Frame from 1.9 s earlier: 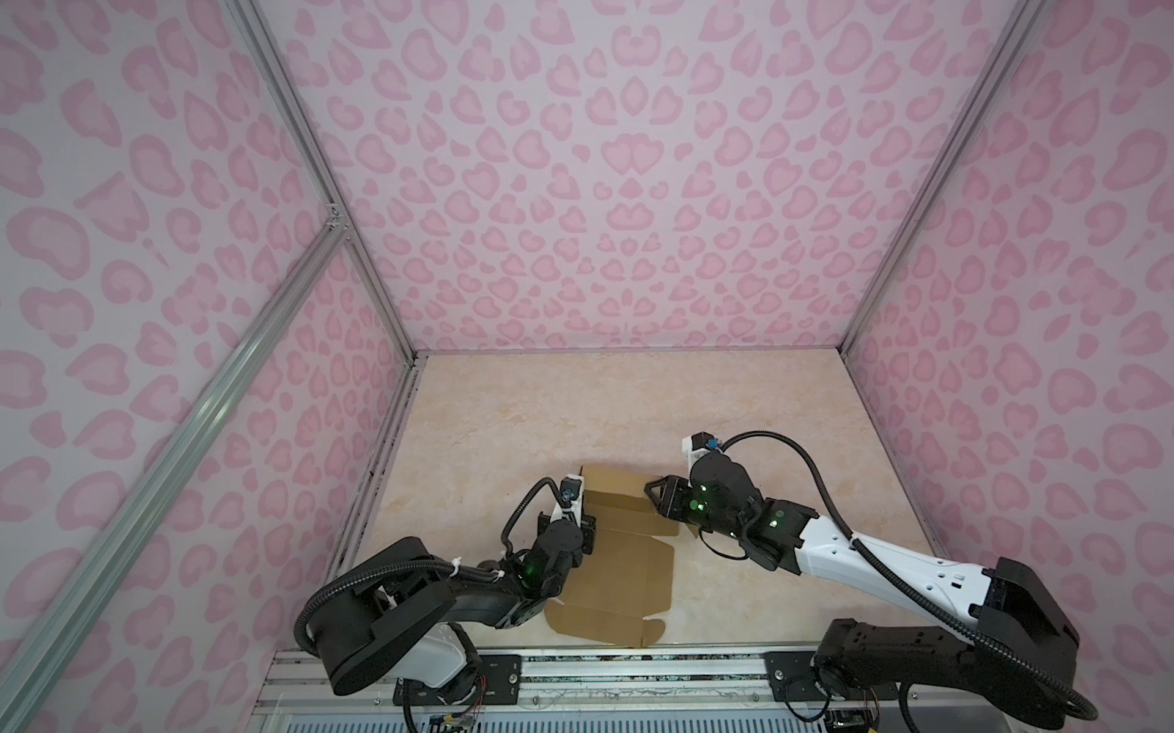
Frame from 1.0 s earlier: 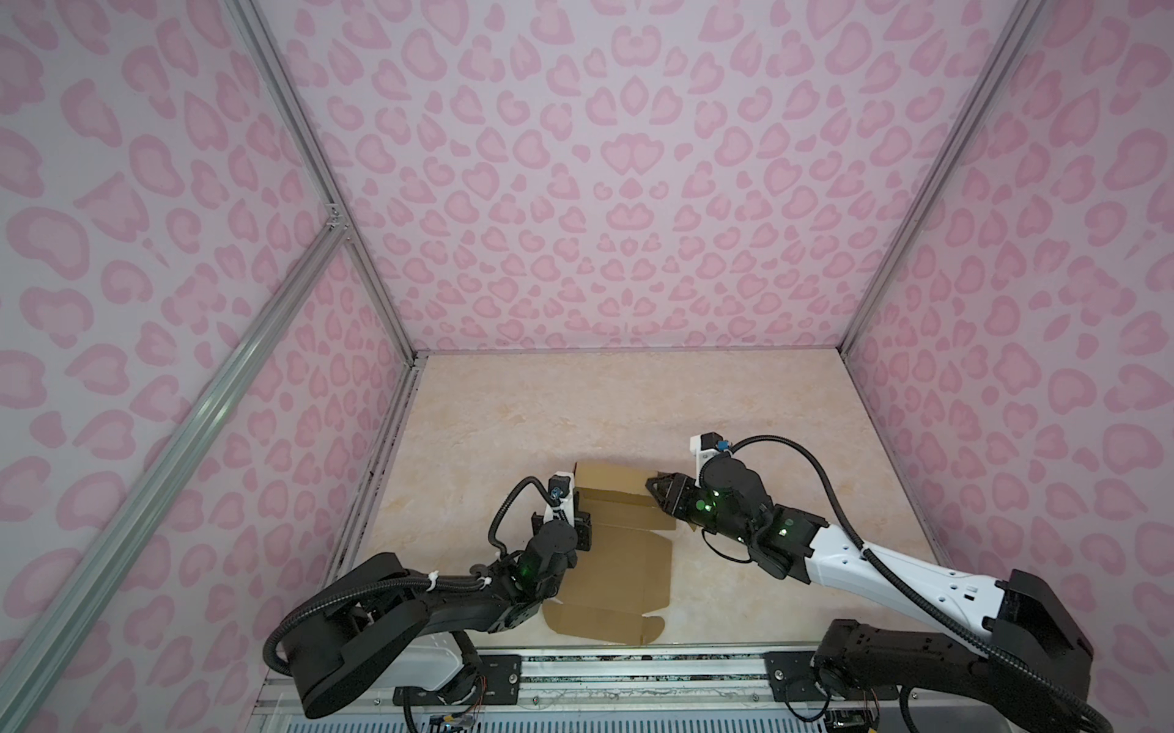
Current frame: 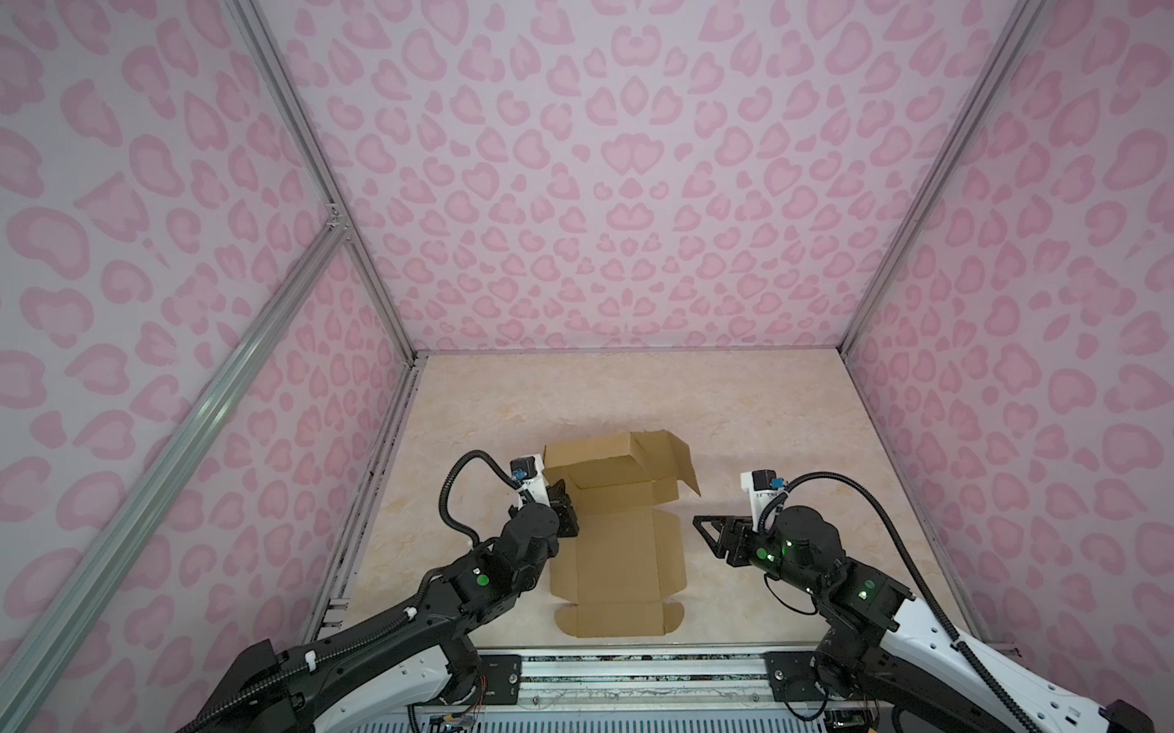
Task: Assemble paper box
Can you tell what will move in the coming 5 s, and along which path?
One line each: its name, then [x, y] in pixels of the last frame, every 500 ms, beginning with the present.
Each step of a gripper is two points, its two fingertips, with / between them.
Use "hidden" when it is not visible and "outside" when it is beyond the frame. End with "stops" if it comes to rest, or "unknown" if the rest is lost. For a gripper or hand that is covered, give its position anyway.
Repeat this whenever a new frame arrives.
brown cardboard box: [616, 528] [619, 535] [621, 539] [621, 541] [619, 542] [613, 551] [616, 570] stops
robot's left gripper: [562, 482]/[563, 482] [563, 485]/[565, 485] [568, 490]/[569, 489] [568, 493]/[570, 493] [566, 495]/[568, 494] [563, 494]/[565, 494] [583, 502]/[584, 502] stops
robot's right gripper: [694, 521]/[710, 521] [679, 520]/[689, 518] [673, 505]/[684, 504] [648, 508]/[658, 506] [635, 509]/[647, 506] [698, 477]/[713, 472] [715, 480]/[730, 482] [688, 511]/[702, 509] [680, 522]/[693, 518] [671, 526]/[684, 520] [659, 525]/[673, 517]

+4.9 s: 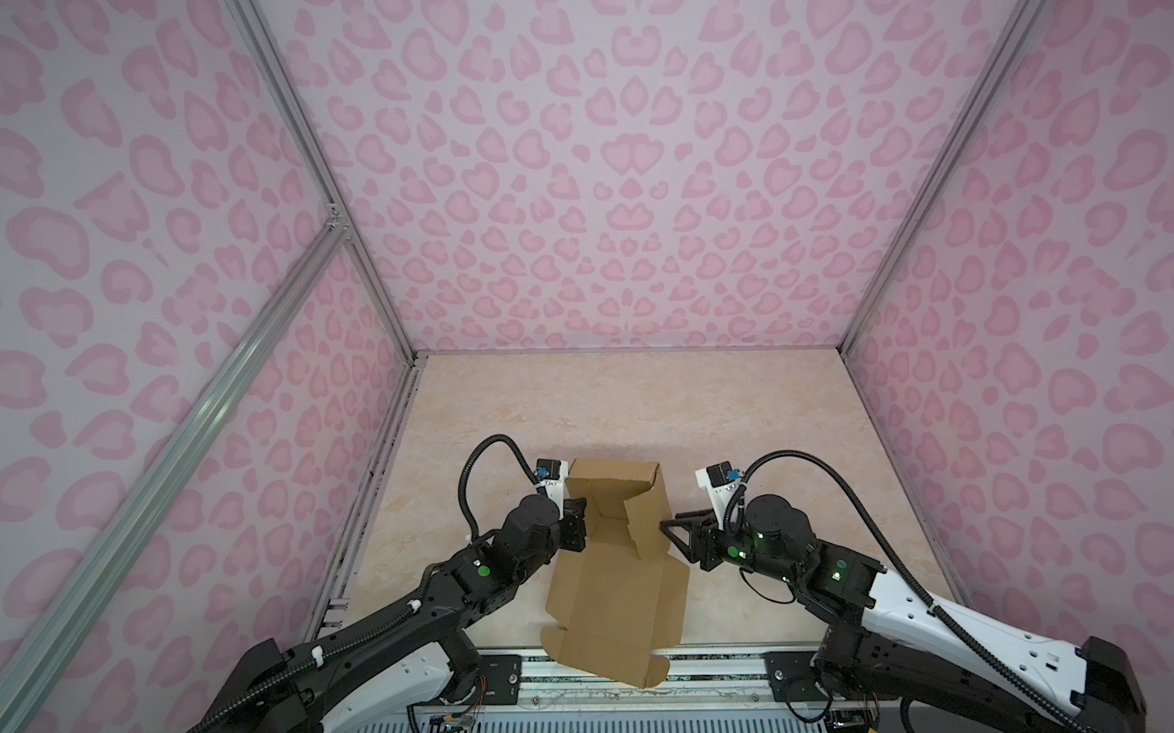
brown cardboard box: [614, 570] [617, 570] [618, 570] [620, 568] [623, 565] [626, 562] [628, 559] [633, 553] stops
robot's right gripper: [660, 526]/[674, 519] [656, 524]/[671, 515] [650, 522]/[666, 513] [647, 516]/[664, 508] [652, 510]/[664, 504] [655, 501]/[662, 498] [659, 496]/[660, 495] [666, 489]/[666, 489] [673, 482]/[673, 482] [664, 499]/[673, 496] [658, 486]/[668, 482]

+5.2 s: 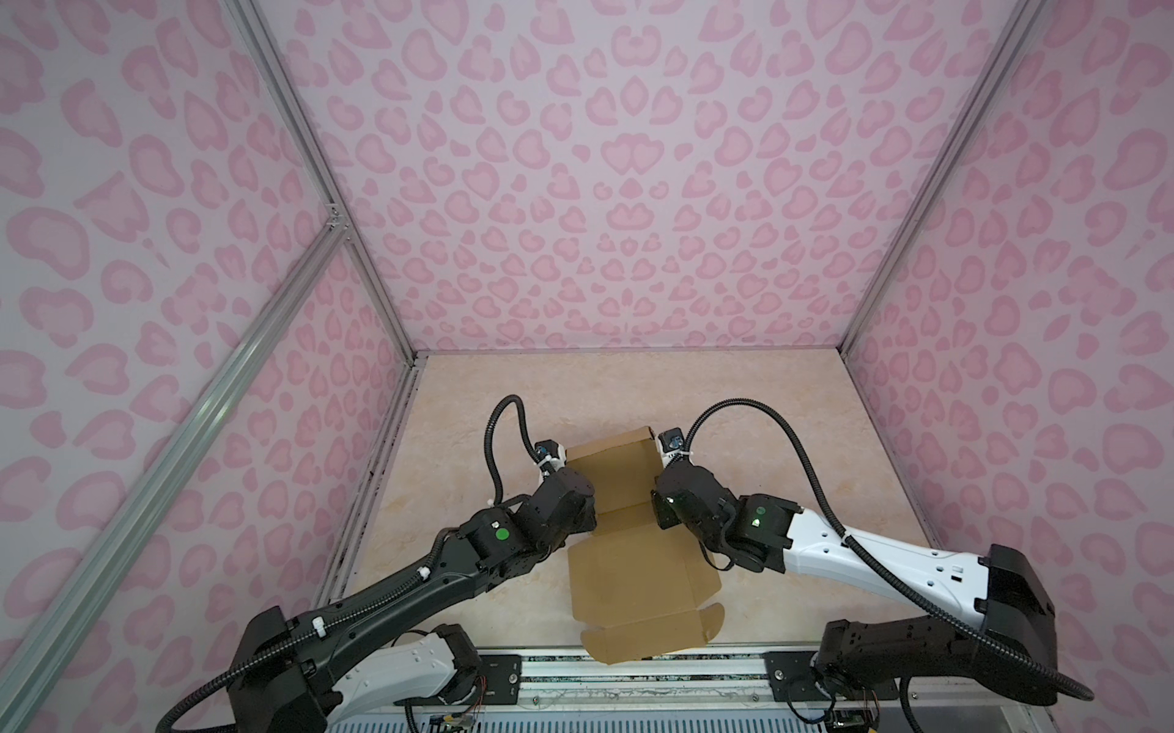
brown cardboard box: [635, 546] [642, 544] [655, 539] [650, 543] [642, 548] [631, 552] [627, 553] [628, 556] [641, 568] [654, 579] [664, 587]
robot's left gripper: [580, 495]/[582, 495] [582, 493]/[584, 492] [589, 492]/[591, 492] [590, 491]/[592, 491] [584, 496]/[586, 496] [578, 495]/[580, 495] [577, 494]/[579, 494] [575, 494]/[577, 493] [544, 497]/[586, 486] [544, 482]/[592, 470] [532, 482]/[581, 470]
robot's right gripper: [657, 480]/[667, 476] [666, 472]/[667, 472] [676, 470]/[677, 470] [676, 474]/[680, 473] [671, 481]/[673, 481] [665, 485]/[666, 485] [664, 487]/[665, 487] [663, 489]/[664, 488] [667, 491]/[668, 491] [674, 501]/[675, 501] [676, 520]/[677, 519]

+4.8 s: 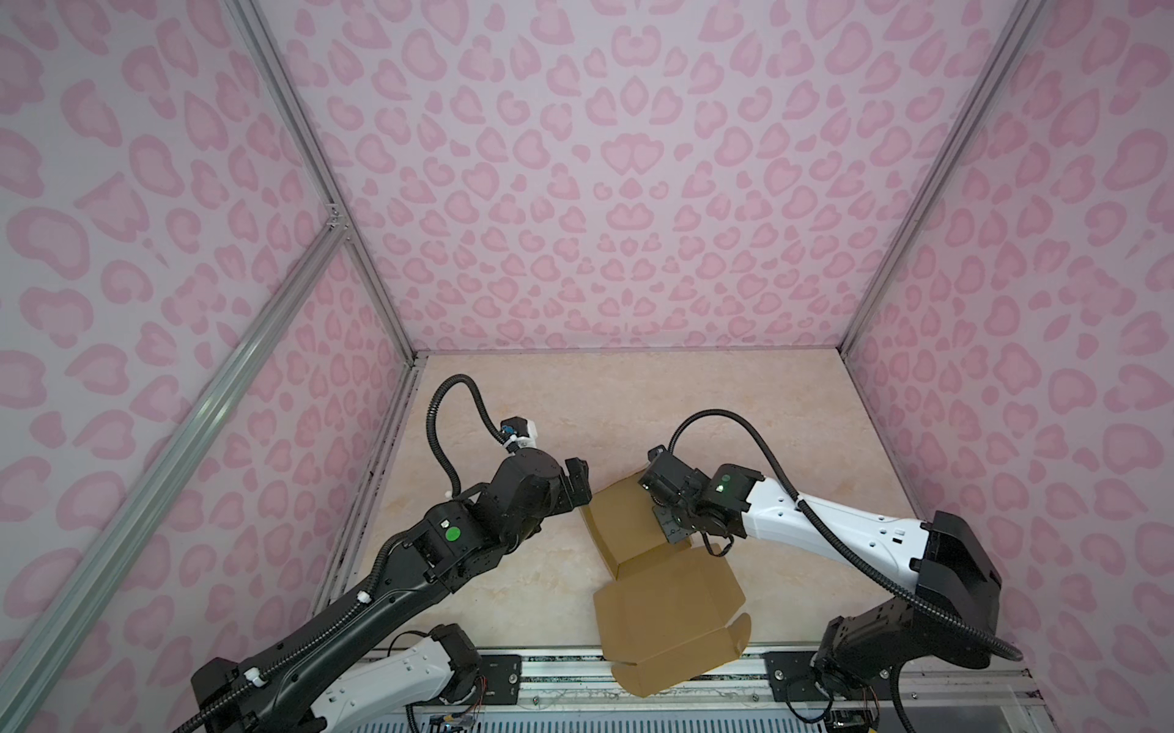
brown cardboard box: [662, 586] [666, 588] [682, 585] [682, 579] [680, 576] [676, 573] [673, 569] [669, 564] [668, 559] [665, 556] [663, 550]
robot's left gripper: [537, 476]/[586, 465] [530, 488]/[578, 476] [530, 498]/[578, 487] [534, 502]/[580, 491] [543, 505]/[588, 495] [547, 506]/[592, 496] [551, 507]/[596, 497] [562, 506]/[606, 497] [584, 507]/[626, 506] [592, 506]/[636, 516] [593, 511]/[631, 524]
robot's right gripper: [675, 512]/[676, 512] [668, 524]/[676, 519] [668, 521]/[677, 515] [662, 521]/[675, 513] [655, 519]/[663, 513] [661, 525]/[673, 515] [663, 514]/[675, 505] [648, 508]/[658, 497] [647, 504]/[656, 494] stops

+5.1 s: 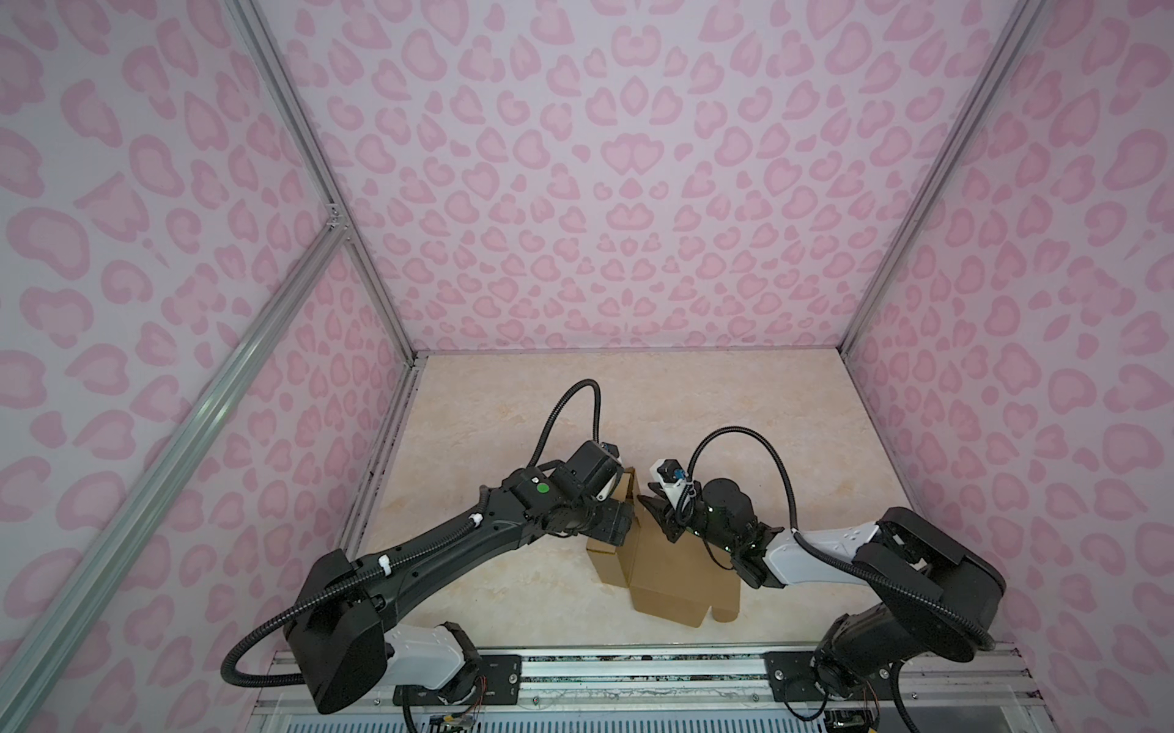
robot's left gripper: [590, 512]/[629, 525] [574, 513]/[613, 527] [571, 506]/[610, 520] [581, 489]/[620, 507] [550, 514]/[593, 521] [544, 569]/[584, 555] [551, 559]/[591, 540] [544, 539]/[584, 522] [574, 490]/[626, 503] [599, 500]/[629, 521] [600, 509]/[618, 526]
robot's right gripper: [638, 498]/[648, 487] [634, 490]/[643, 478] [641, 495]/[651, 483] [661, 449]/[673, 444] [642, 440]/[653, 435] [628, 442]/[637, 439] [639, 469]/[648, 467] [639, 485]/[647, 483] [673, 473]/[684, 471] [718, 467]/[730, 466] [734, 464]/[746, 464]

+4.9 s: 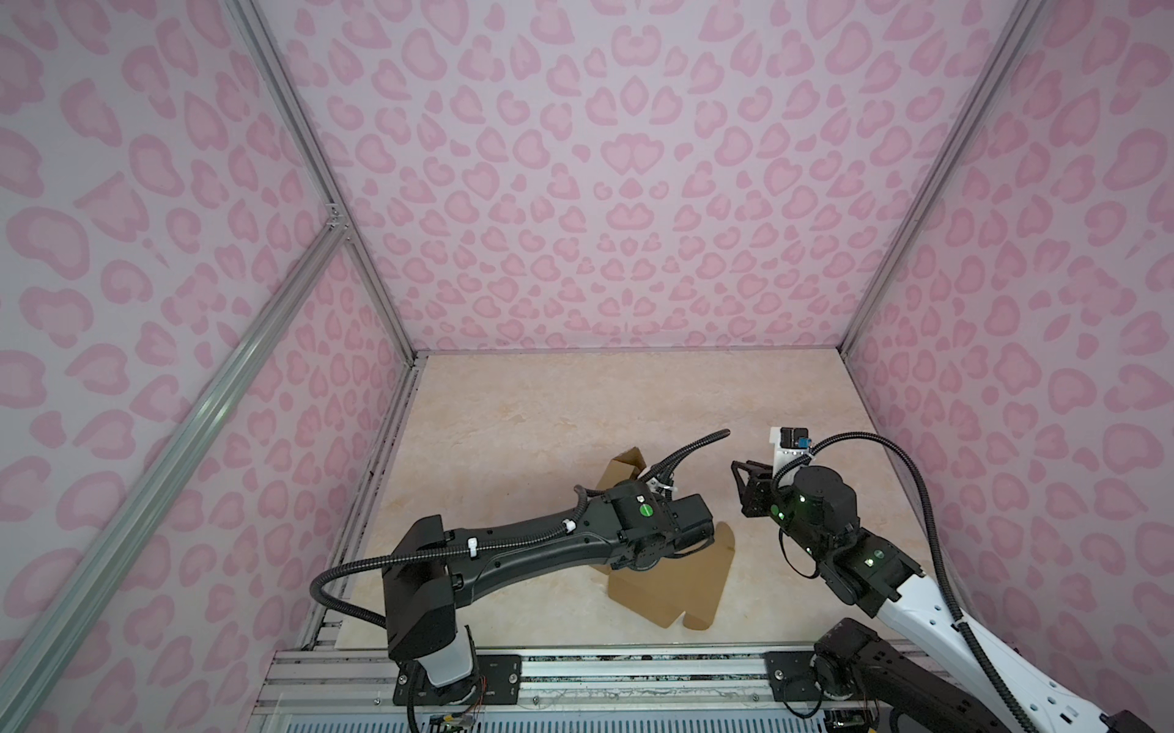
brown cardboard box: [653, 544] [653, 544] [643, 545] [630, 546] stops
robot's left gripper: [598, 506]/[618, 524] [599, 514]/[610, 525] [590, 511]/[596, 517] [575, 508]/[580, 514] stops
robot's right gripper: [732, 464]/[745, 464] [739, 462]/[752, 462] [742, 461]/[756, 462] [709, 455]/[749, 459] [668, 466]/[699, 464] [641, 443]/[670, 439] [623, 444]/[649, 441] [624, 463]/[645, 458] [627, 479]/[647, 473] [621, 493]/[641, 482] [610, 492]/[625, 478]

